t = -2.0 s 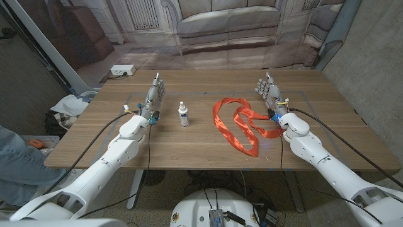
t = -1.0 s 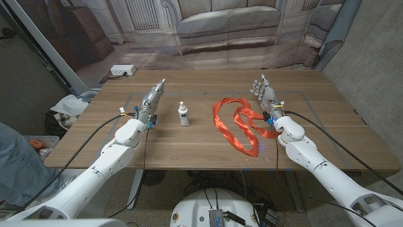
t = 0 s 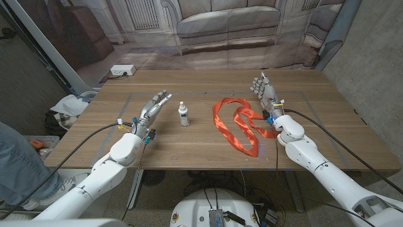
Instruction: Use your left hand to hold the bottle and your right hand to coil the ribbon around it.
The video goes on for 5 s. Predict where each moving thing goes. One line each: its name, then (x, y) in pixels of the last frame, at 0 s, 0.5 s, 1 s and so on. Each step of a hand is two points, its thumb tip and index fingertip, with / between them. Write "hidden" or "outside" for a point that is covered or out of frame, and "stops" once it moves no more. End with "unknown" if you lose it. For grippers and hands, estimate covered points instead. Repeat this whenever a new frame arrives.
left robot hand: (171, 95)/(166, 91) (172, 104)/(165, 96) (177, 113)/(166, 101) (181, 119)/(170, 105) (184, 125)/(175, 108) (188, 126)/(178, 110) (188, 127)/(179, 113) (189, 127)/(180, 115) (188, 125)/(180, 115) (186, 124)/(179, 115) (180, 119)/(176, 112)

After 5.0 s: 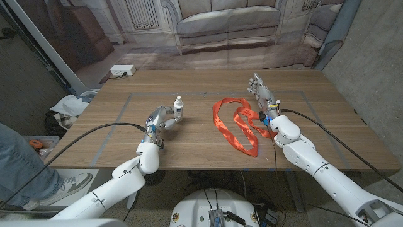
right robot hand: (255, 73)/(251, 79) (246, 77)/(243, 73) (230, 74)/(235, 66) (226, 78)/(230, 69) (227, 85)/(229, 74) (228, 92)/(229, 82) (230, 99)/(230, 90) (230, 102)/(231, 94) (230, 101)/(231, 95) (230, 99)/(231, 95) (230, 97)/(231, 94)

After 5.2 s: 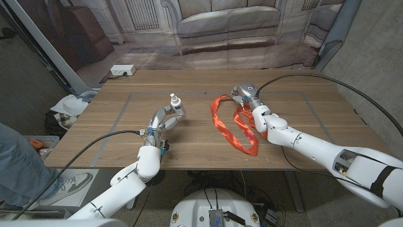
small white spray bottle: (178, 106) (179, 104) (176, 99) (172, 92) (168, 83) (171, 75) (182, 77) (187, 80) (191, 83) (193, 85) (192, 86)
orange satin ribbon: (242, 124) (243, 123) (243, 122) (244, 122) (244, 122) (242, 122) (239, 123) (236, 122) (233, 120) (231, 119) (230, 117)
left robot hand: (183, 116)/(176, 110) (183, 115)/(177, 108) (181, 109)/(174, 102) (177, 102)/(171, 95) (173, 94)/(166, 86) (174, 87)/(168, 78) (181, 88)/(178, 79) (184, 91)/(183, 81) (186, 94)/(187, 84) (187, 96)/(189, 85) (188, 97)/(189, 86)
right robot hand: (230, 96)/(230, 94) (231, 87)/(230, 85) (237, 85)/(235, 83) (242, 85)/(240, 82) (238, 85)/(235, 83) (223, 82)/(219, 80) (205, 78)/(200, 76) (195, 73)/(190, 71) (187, 67)/(183, 65) (183, 60)/(179, 58) (186, 54)/(182, 52)

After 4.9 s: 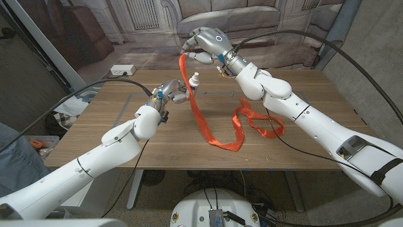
small white spray bottle: (193, 86) (191, 86) (189, 83) (184, 79) (178, 73) (174, 67) (167, 63) (172, 61) (179, 59) (187, 61) (196, 65)
orange satin ribbon: (230, 117) (230, 117) (229, 116) (227, 114) (223, 111) (221, 106) (219, 103) (221, 104) (223, 105) (225, 106) (226, 107)
left robot hand: (188, 97)/(189, 86) (187, 98)/(187, 87) (186, 96)/(186, 84) (182, 92)/(180, 80) (178, 86)/(174, 75) (175, 80)/(171, 69) (170, 77)/(164, 67) (175, 74)/(169, 64) (181, 72)/(176, 62) (188, 73)/(183, 63) (194, 77)/(192, 66)
right robot hand: (186, 54)/(182, 52) (190, 53)/(187, 52) (204, 56)/(201, 54) (218, 62)/(216, 60) (225, 67)/(222, 65) (227, 73)/(226, 71) (235, 77)/(234, 75) (231, 82)/(230, 79) (224, 87)/(224, 84) (215, 84)/(213, 81) (204, 74)/(201, 71)

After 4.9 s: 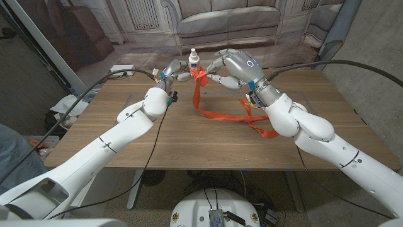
small white spray bottle: (194, 63) (203, 69) (210, 74) (215, 78) (215, 80) (214, 81) (205, 75) (193, 67) (188, 63) (184, 59) (183, 56)
left robot hand: (192, 76)/(190, 65) (198, 81)/(198, 69) (203, 86)/(205, 73) (207, 89)/(209, 76) (208, 91)/(209, 78) (207, 92)/(208, 78) (200, 88)/(200, 75) (191, 80)/(188, 68) (187, 76)/(183, 65) (184, 72)/(179, 62) (183, 69)/(178, 60)
right robot hand: (208, 76)/(205, 73) (194, 69)/(191, 67) (192, 62)/(189, 60) (193, 55)/(190, 53) (202, 50)/(200, 48) (212, 47)/(210, 45) (228, 50)/(226, 48) (239, 57)/(236, 54) (244, 65)/(242, 62) (243, 72)/(241, 69) (237, 81)/(235, 78)

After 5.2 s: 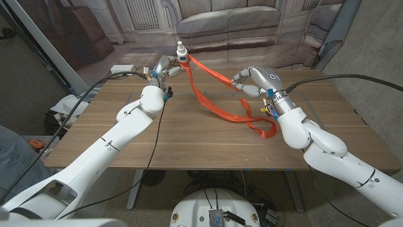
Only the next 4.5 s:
small white spray bottle: (183, 55) (189, 59) (196, 62) (207, 69) (216, 76) (219, 79) (217, 78) (214, 77) (206, 71) (198, 65)
orange satin ribbon: (224, 101) (225, 103) (226, 106) (230, 109) (233, 109) (233, 108) (234, 109) (235, 111) (232, 107) (230, 104)
left robot hand: (183, 68)/(178, 59) (188, 72)/(185, 62) (193, 75)/(191, 64) (202, 82)/(202, 69) (209, 88)/(211, 75) (212, 90)/(213, 77) (210, 90)/(211, 76) (209, 89)/(209, 76) (201, 84)/(201, 71) (195, 79)/(193, 67)
right robot hand: (234, 85)/(232, 81) (216, 85)/(214, 82) (197, 85)/(195, 82) (185, 80)/(182, 77) (183, 73)/(181, 70) (191, 62)/(189, 60) (205, 58)/(203, 55) (218, 53)/(216, 51) (229, 55)/(227, 52) (234, 61)/(232, 57)

